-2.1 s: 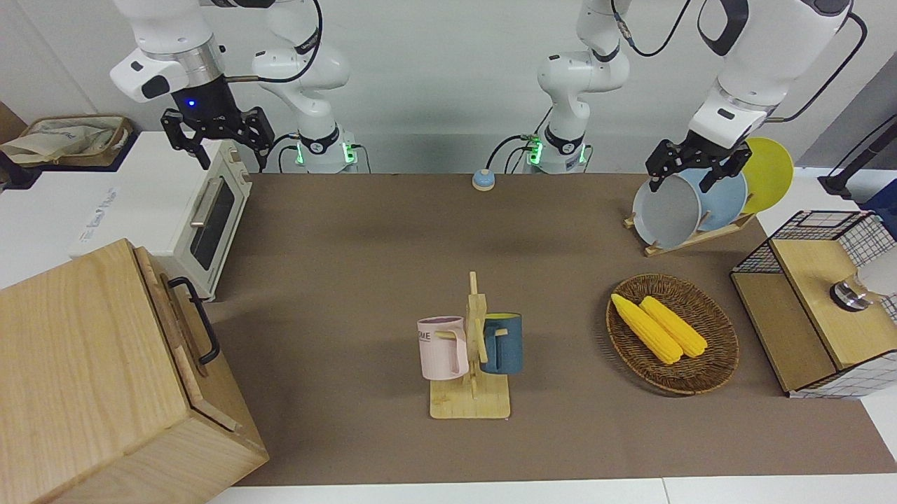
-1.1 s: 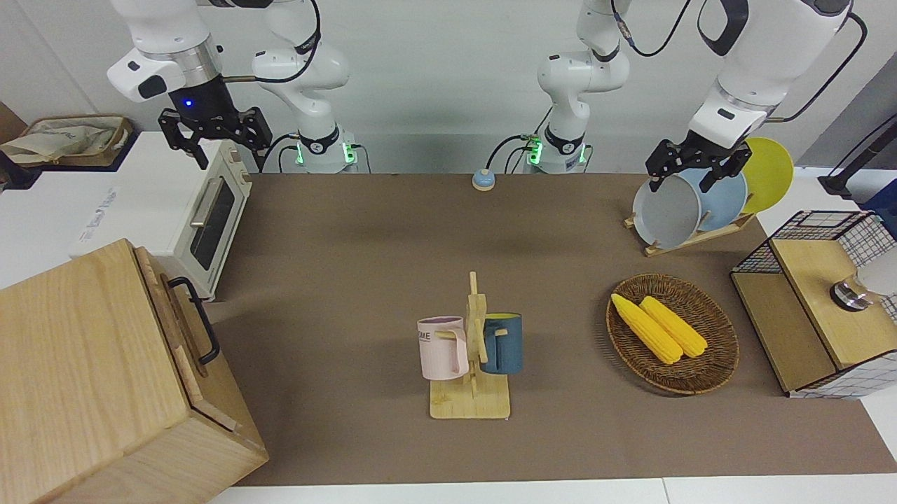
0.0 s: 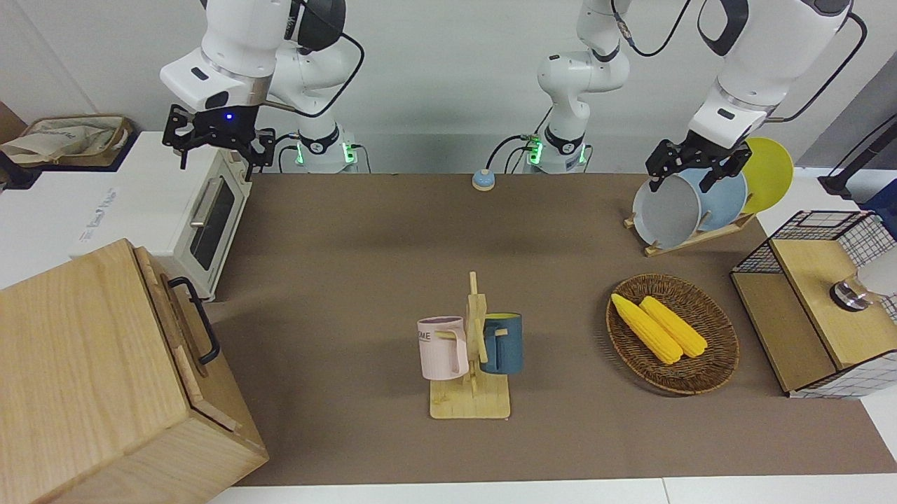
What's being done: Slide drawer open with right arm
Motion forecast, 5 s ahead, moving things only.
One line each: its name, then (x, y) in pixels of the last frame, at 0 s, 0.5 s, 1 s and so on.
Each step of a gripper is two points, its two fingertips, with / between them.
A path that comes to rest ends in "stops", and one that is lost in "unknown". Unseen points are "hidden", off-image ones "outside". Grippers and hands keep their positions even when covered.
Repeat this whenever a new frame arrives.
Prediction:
robot's right gripper: (191, 165)/(249, 175) (176, 174)/(233, 191) (181, 189)/(229, 211) (212, 218)/(249, 241) (233, 243)/(258, 267) (228, 263)/(250, 286) (213, 287)/(236, 310) (193, 301)/(218, 323) (190, 312)/(215, 334) (180, 327)/(191, 338) (179, 333)/(184, 338)

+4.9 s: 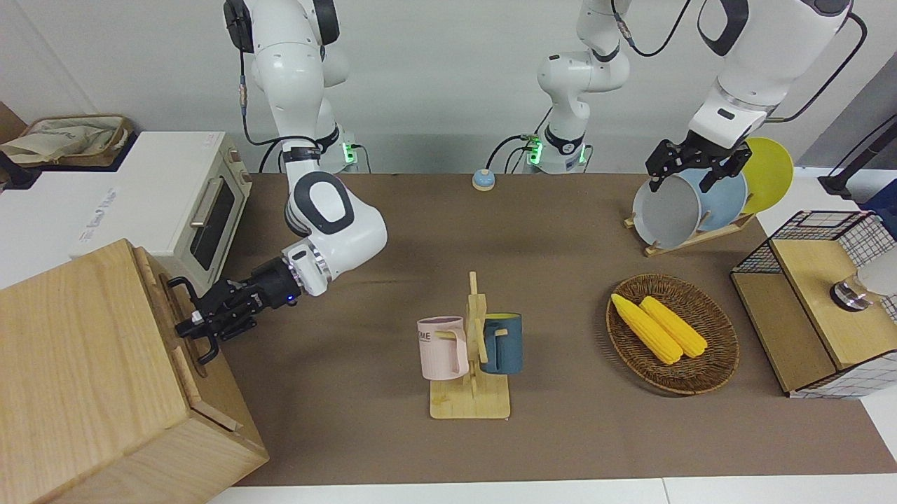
wooden drawer with black handle: (115, 371) (115, 371) (122, 367) (152, 353) (184, 338) (216, 323) (235, 313) (247, 308) (256, 303) stops
small green box: hidden hidden hidden hidden hidden (251, 291) (271, 282) (283, 275) (293, 270) stops
robot's right gripper: (179, 333)/(184, 338) (181, 333)/(185, 338) (192, 328)/(197, 333) (217, 316)/(221, 321) (256, 296)/(260, 302) (290, 280)/(292, 286) (315, 269)/(317, 275) (339, 256)/(340, 262) (355, 252)/(359, 269) (359, 244)/(366, 272) (366, 238)/(382, 265)

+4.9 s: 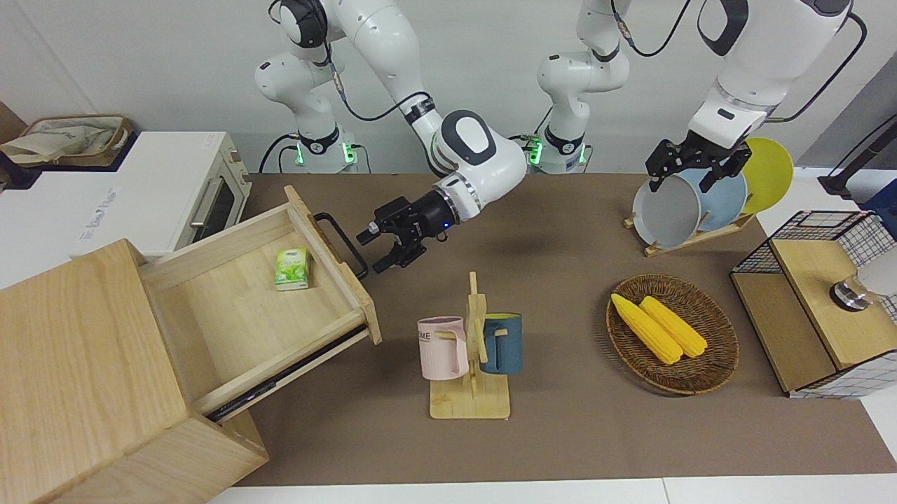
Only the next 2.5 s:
robot's right gripper: (360, 242)/(373, 269) (378, 220)/(408, 244) (304, 161)/(357, 179) (230, 163)/(286, 171) (202, 182)/(256, 183) (188, 192)/(241, 190)

